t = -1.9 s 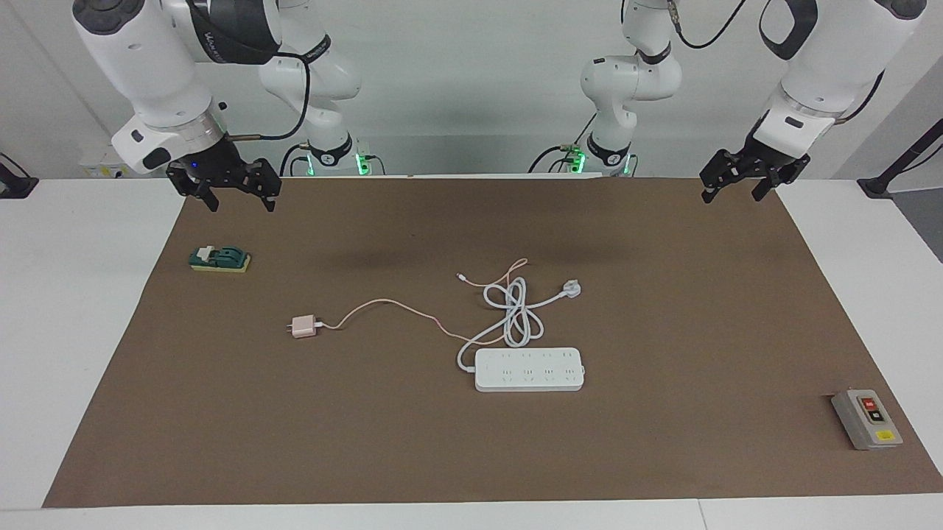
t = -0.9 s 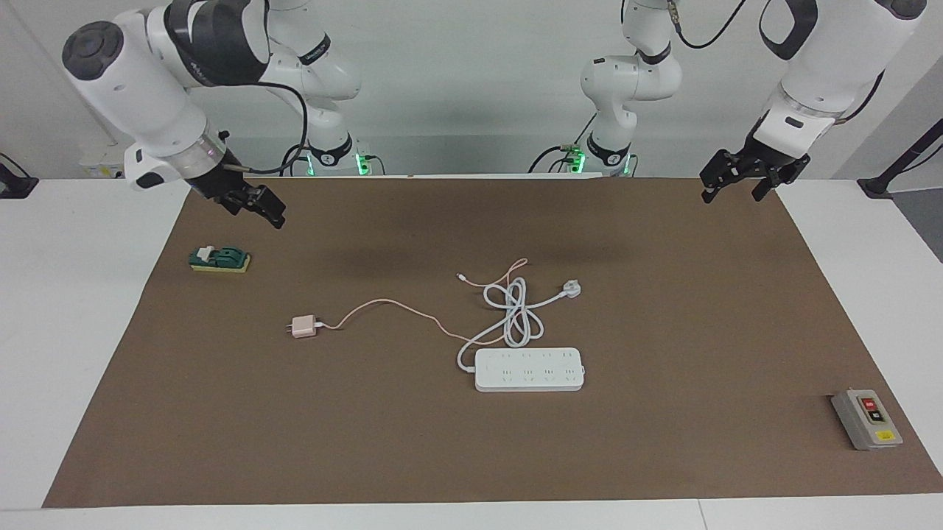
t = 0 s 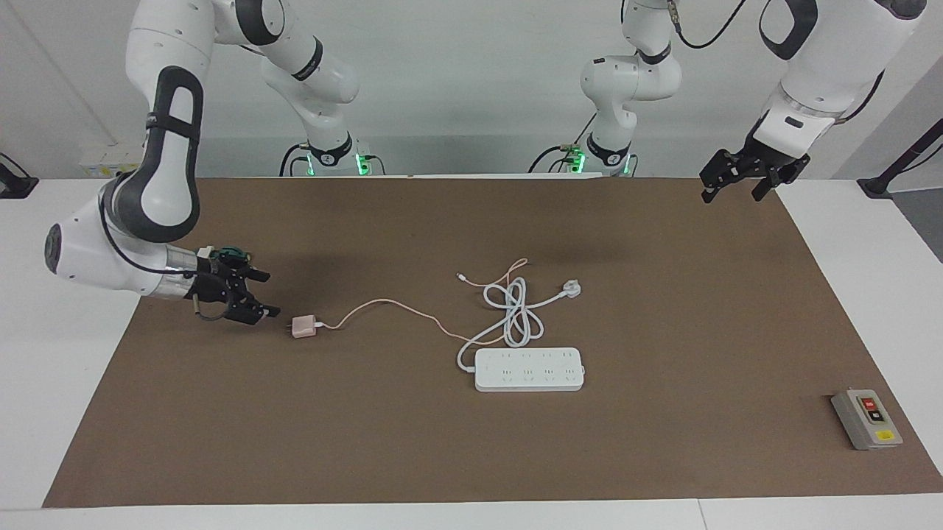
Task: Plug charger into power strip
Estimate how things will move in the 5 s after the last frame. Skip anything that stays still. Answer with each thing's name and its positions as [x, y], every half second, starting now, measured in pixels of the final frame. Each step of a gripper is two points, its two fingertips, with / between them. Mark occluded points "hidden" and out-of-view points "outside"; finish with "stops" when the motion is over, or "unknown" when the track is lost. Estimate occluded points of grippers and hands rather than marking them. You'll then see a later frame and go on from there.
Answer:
pink charger: [304, 325] [304, 325] [304, 325] [306, 317] [313, 316] [391, 306] [508, 297] [550, 286] stops
robot's left gripper: [709, 199]/[755, 196] [709, 199]/[755, 196] [709, 199]/[755, 196] [709, 199]/[755, 196] [709, 199]/[755, 196] [709, 199]/[755, 196] [709, 199]/[755, 196] [709, 196]/[756, 194] [720, 229]/[757, 226] [709, 282]/[741, 275] [701, 279]/[731, 271]
robot's right gripper: [278, 288]/[285, 321] [292, 299]/[297, 332] [299, 306]/[304, 336] [302, 313]/[305, 329] [308, 313]/[312, 331] [377, 299]/[381, 321] [499, 290]/[503, 312] [543, 274]/[548, 295] stops

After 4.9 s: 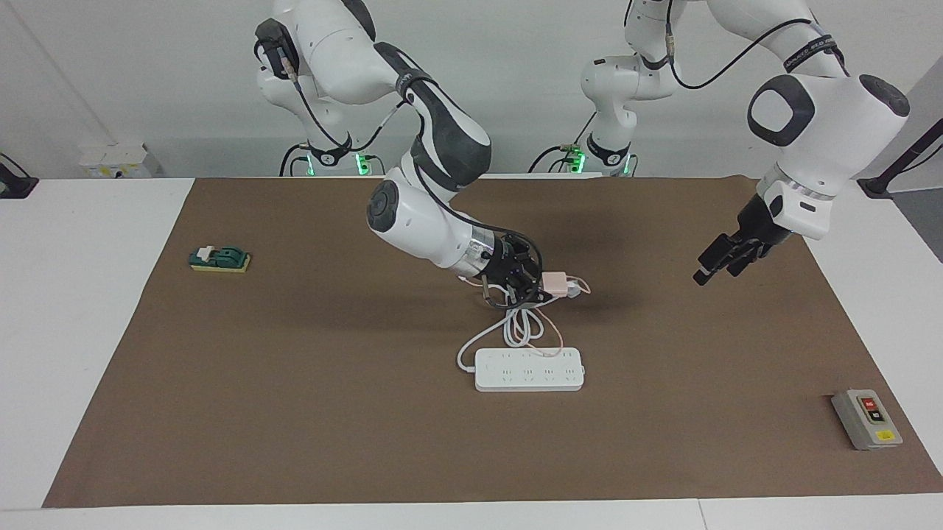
robot's left gripper: [701, 281]/[731, 272] [693, 292]/[711, 285] [683, 314]/[684, 307] [655, 308]/[647, 311] [633, 309]/[625, 325] [609, 304]/[596, 330] [592, 280]/[579, 308] [583, 288]/[573, 310] [565, 295]/[559, 314] [553, 289]/[547, 309] [552, 284]/[546, 304]

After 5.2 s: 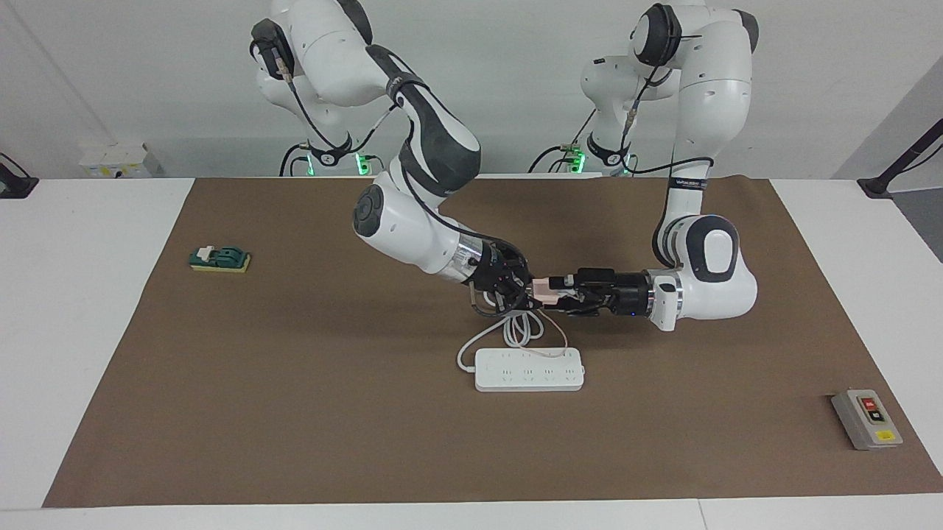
pink charger: [545, 292] [545, 292] [545, 292] [569, 294] [593, 298] [609, 337] [595, 352] [583, 353] [576, 351] [572, 344] [569, 339]
robot's left gripper: [549, 285]/[544, 302] [543, 288]/[541, 296] [544, 288]/[542, 295] [565, 290]/[566, 297] [609, 301]/[616, 311] [610, 342]/[617, 355] [595, 349]/[599, 362] [585, 351]/[588, 364] [577, 350]/[579, 363] [573, 345]/[575, 357] [567, 335]/[569, 347]
robot's right gripper: [532, 282]/[536, 304] [532, 282]/[536, 304] [531, 279]/[536, 306] [511, 279]/[516, 321] [428, 274]/[443, 310] [327, 265]/[365, 279] [246, 255]/[298, 246] [228, 200]/[280, 195] [214, 200]/[266, 197] stops

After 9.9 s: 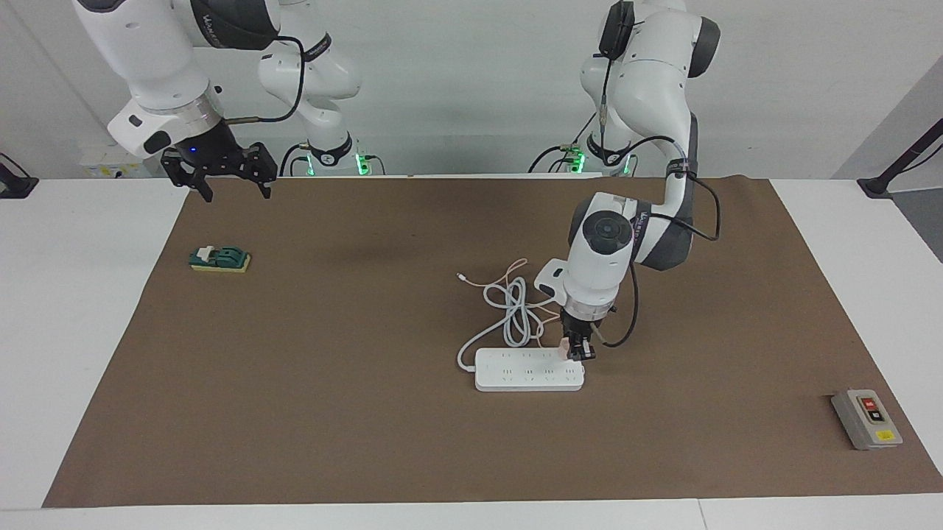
robot's left gripper: [568, 345]/[572, 357] [568, 346]/[572, 358] [568, 346]/[572, 358] [568, 346]/[572, 358] [568, 346]/[572, 358] [569, 346]/[572, 358] [570, 346]/[573, 359] [568, 347]/[570, 359] [568, 347]/[570, 359] [580, 347]/[591, 381] [614, 314]/[636, 354]

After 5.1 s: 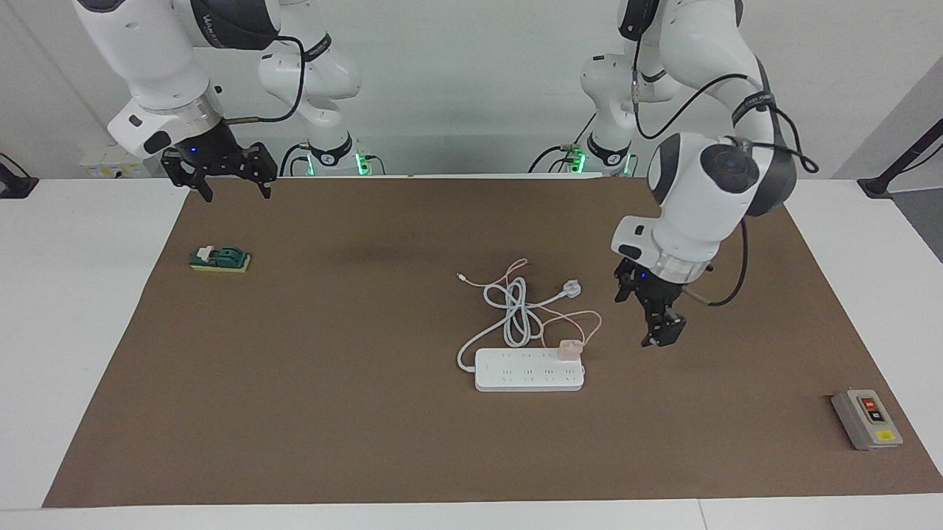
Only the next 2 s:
robot's left gripper: [622, 302]/[647, 342] [672, 230]/[721, 256] [713, 188]/[764, 189] [729, 186]/[773, 181] [710, 210]/[754, 206]

